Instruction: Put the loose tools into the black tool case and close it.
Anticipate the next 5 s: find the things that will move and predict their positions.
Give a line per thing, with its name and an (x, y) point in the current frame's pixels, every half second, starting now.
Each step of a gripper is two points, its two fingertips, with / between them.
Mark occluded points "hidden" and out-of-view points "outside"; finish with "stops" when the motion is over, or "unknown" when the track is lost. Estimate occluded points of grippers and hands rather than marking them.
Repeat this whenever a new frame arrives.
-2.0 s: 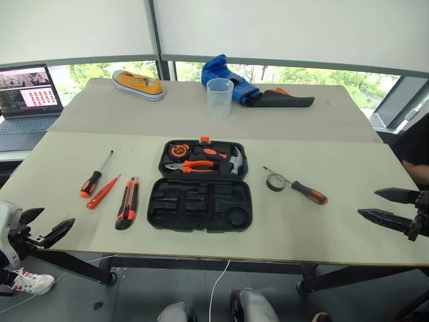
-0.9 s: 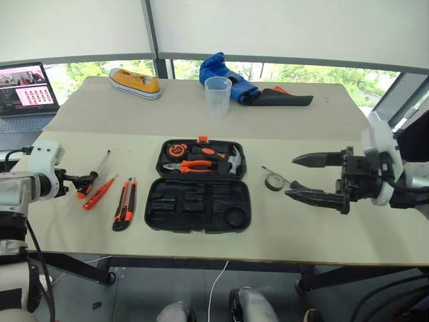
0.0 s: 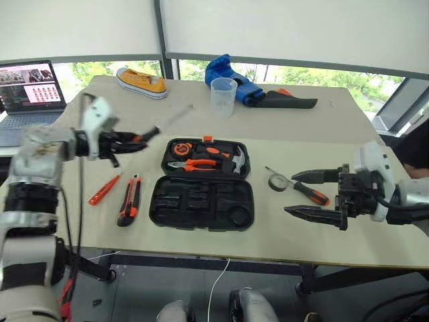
black and orange screwdriver: (154, 131) (191, 180) (195, 180) (196, 183) (197, 183) (197, 183) (197, 183) (192, 183) (196, 182) (190, 183) (192, 183)
left gripper: (141, 136)/(147, 145) (181, 177)/(184, 183) (185, 176)/(188, 183) (187, 171)/(188, 183) (190, 170)/(189, 177) (191, 174)/(190, 180) (192, 178)/(192, 183) (117, 171)/(137, 187) (172, 162)/(183, 193) (197, 176)/(197, 212) (196, 177)/(196, 212)
right gripper: (291, 178)/(284, 209) (289, 179)/(279, 209) (289, 181)/(278, 210) (290, 181)/(279, 209) (285, 180)/(274, 208) (277, 179)/(267, 206) (269, 178)/(259, 205) (249, 174)/(241, 201) (312, 184)/(299, 205) (318, 179)/(301, 195) (307, 190)/(298, 196)

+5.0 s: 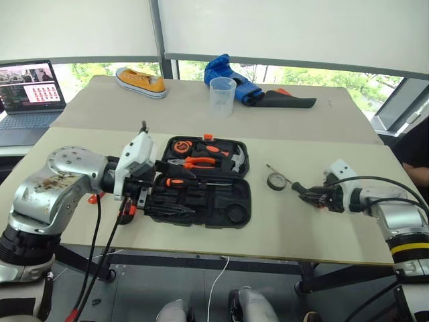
black and orange screwdriver: (192, 183) (184, 184) (191, 182) (188, 183) (188, 183) (186, 184) (185, 184) stops
black and orange screwdriver: (302, 190) (240, 171) (211, 190) (212, 188) (213, 189) (212, 190) (212, 190) (212, 190) (210, 192) stops
orange voltage tester pen: (104, 188) (96, 193) (103, 188) (100, 191) (99, 191) (97, 192) (96, 193) (96, 193) (95, 193) (95, 193) hidden
orange and black utility knife: (129, 201) (122, 204) (129, 199) (125, 201) (124, 202) (123, 203) (121, 203) (121, 203) (121, 204) stops
roll of black tape: (277, 181) (269, 180) hidden hidden hidden hidden hidden (270, 180) hidden hidden (267, 179)
black tool case: (202, 183) (194, 183) (200, 182) (198, 182) (197, 182) (195, 183) (194, 183) stops
left gripper: (196, 177)/(196, 212) (179, 184)/(178, 217) (149, 184)/(153, 215) (149, 175)/(156, 205) (152, 173)/(161, 203) (153, 173)/(163, 202) (153, 172)/(162, 202) (153, 172)/(161, 202) (155, 174)/(163, 203) (155, 174)/(163, 203) (139, 182)/(151, 208)
right gripper: (307, 190)/(298, 196) (248, 168)/(246, 179) (219, 185)/(219, 196) (222, 183)/(222, 195) (218, 177)/(218, 198) (209, 184)/(209, 193) (205, 182)/(204, 186) (204, 178)/(203, 182) (205, 188)/(205, 191) (203, 189)/(204, 193) (200, 160)/(200, 164)

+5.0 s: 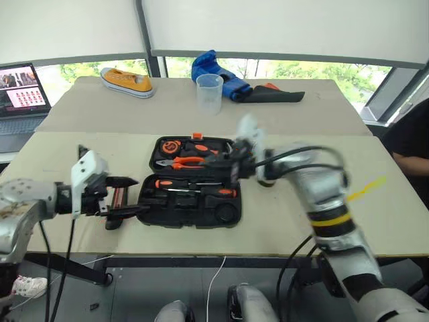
black and orange screwdriver: (182, 184) (185, 184) (186, 183) (186, 183) (188, 182) (189, 182) (191, 182) (194, 182) stops
black and orange screwdriver: (208, 192) (210, 192) (212, 192) (212, 191) (213, 191) (214, 191) (216, 192) stops
orange voltage tester pen: hidden (96, 190) (97, 189) (97, 188) (130, 188) (186, 193) stops
orange and black utility knife: (117, 205) (121, 203) (123, 201) (123, 200) (125, 199) (127, 198) (128, 198) (130, 197) stops
roll of black tape: (267, 179) (271, 180) (272, 180) (272, 180) (272, 180) (273, 180) (275, 181) stops
black tool case: (191, 182) (193, 183) (195, 182) (195, 182) (197, 182) (198, 182) (200, 182) stops
left gripper: (139, 182)/(151, 208) (96, 188)/(115, 205) (72, 187)/(93, 198) (94, 185)/(101, 191) (129, 186)/(132, 190) (180, 192)/(182, 196) (179, 188)/(178, 196) (175, 181)/(175, 188) (182, 186)/(182, 190) (184, 189)/(184, 192) (180, 191)/(180, 194)
right gripper: (200, 160)/(200, 164) (223, 165)/(218, 186) (232, 181)/(226, 214) (238, 181)/(230, 213) (247, 187)/(237, 219) (250, 192)/(240, 223) stops

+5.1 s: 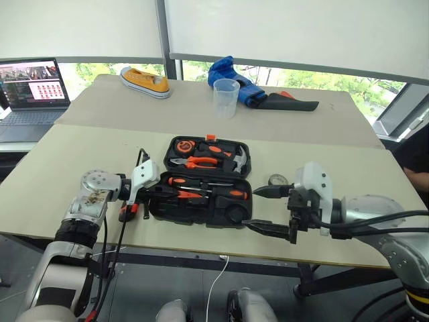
orange and black utility knife: (131, 197) (132, 197) (132, 198) (133, 198) (131, 199) (132, 185) (145, 167) (186, 207) (190, 211) stops
left gripper: (180, 192)/(180, 195) (182, 190)/(182, 193) (139, 195)/(149, 202) (89, 201)/(113, 212) (105, 193)/(130, 195) (127, 188)/(140, 192) (134, 168)/(142, 179) (170, 203)/(171, 217) (177, 204)/(174, 216) (179, 205)/(176, 215) (182, 207)/(179, 213)
right gripper: (252, 193)/(241, 221) (253, 192)/(242, 221) (243, 191)/(235, 220) (232, 189)/(228, 220) (230, 194)/(229, 227) (234, 196)/(230, 229) (244, 200)/(238, 233) (251, 195)/(240, 227) (253, 188)/(240, 217) (254, 191)/(240, 220) (254, 194)/(240, 222)

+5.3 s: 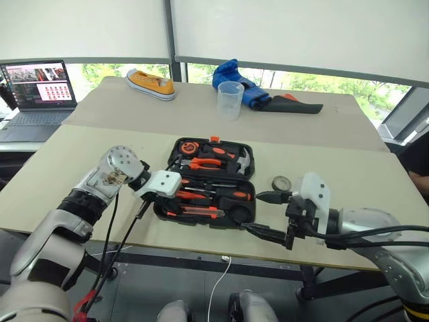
black and orange screwdriver: (198, 183) (199, 184) (199, 183) (196, 184) (197, 183) (198, 183) (199, 183) (205, 187) (210, 195) (208, 198) (206, 201)
black and orange screwdriver: (222, 193) (223, 194) (223, 194) (220, 193) (221, 193) (222, 193) (223, 193) (230, 196) (236, 204) (235, 208) (234, 213)
orange voltage tester pen: (186, 195) (186, 196) (186, 195) (184, 196) (186, 195) (187, 195) (187, 195) (193, 199) (198, 208) (196, 211) (194, 215)
orange and black utility knife: (193, 211) (193, 213) (193, 213) (191, 213) (193, 212) (194, 212) (194, 212) (201, 217) (208, 227) (206, 231) (204, 235)
roll of black tape: (282, 184) (282, 184) (281, 184) (273, 180) (251, 203) (242, 213) (242, 215) (250, 219) (259, 228) (258, 234) (257, 239)
black tool case: (207, 184) (207, 184) (207, 184) (205, 184) (207, 184) (207, 184) (208, 184) (215, 187) (221, 194) (220, 198) (219, 203)
left gripper: (184, 208)/(181, 213) (194, 174)/(192, 195) (199, 170)/(205, 198) (196, 176)/(200, 206) (197, 184)/(199, 216) (198, 185)/(198, 218) (160, 183)/(160, 195) (158, 188)/(158, 190) (171, 191)/(173, 194) (173, 179)/(178, 182) (174, 166)/(183, 170)
right gripper: (255, 196)/(241, 224) (275, 193)/(261, 218) (278, 180)/(265, 197) (268, 183)/(261, 190) (245, 207)/(239, 215) (237, 208)/(232, 226) (255, 196)/(253, 205) (268, 199)/(268, 202) (274, 202)/(271, 206) (275, 185)/(265, 191) (276, 168)/(258, 176)

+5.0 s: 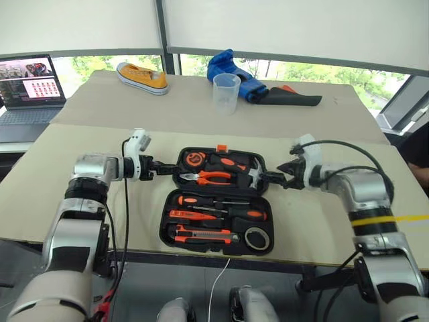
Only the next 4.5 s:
black and orange screwdriver: (206, 201) (205, 200) (203, 198) (207, 190) (209, 187) hidden hidden hidden hidden hidden
black and orange screwdriver: (234, 213) (232, 212) (230, 208) (233, 199) (233, 198) hidden hidden hidden hidden hidden
orange voltage tester pen: (194, 215) (193, 214) (192, 211) (197, 202) (195, 194) hidden hidden hidden hidden hidden
orange and black utility knife: (204, 235) (202, 234) (201, 229) (206, 220) (199, 209) hidden hidden hidden hidden hidden
roll of black tape: (257, 239) (255, 237) (253, 231) (255, 222) (251, 217) hidden hidden hidden hidden hidden
black tool case: (219, 203) (216, 201) (215, 196) (220, 182) (219, 190) (221, 203) (222, 204) (231, 198) stops
left gripper: (174, 166)/(183, 170) (175, 163)/(180, 165) (173, 159)/(176, 162) (175, 148)/(177, 152) (153, 165)/(162, 172) (132, 159)/(146, 171) (180, 161)/(184, 166) (193, 166)/(193, 169) (214, 195)/(213, 198) (221, 191)/(220, 195)
right gripper: (276, 168)/(258, 176) (268, 167)/(261, 171) (264, 164)/(262, 167) (270, 154)/(268, 157) (279, 184)/(274, 188) (279, 223)/(274, 237) (253, 237)/(251, 243) (272, 213)/(271, 216) (256, 219)/(255, 223) (249, 217)/(249, 220)

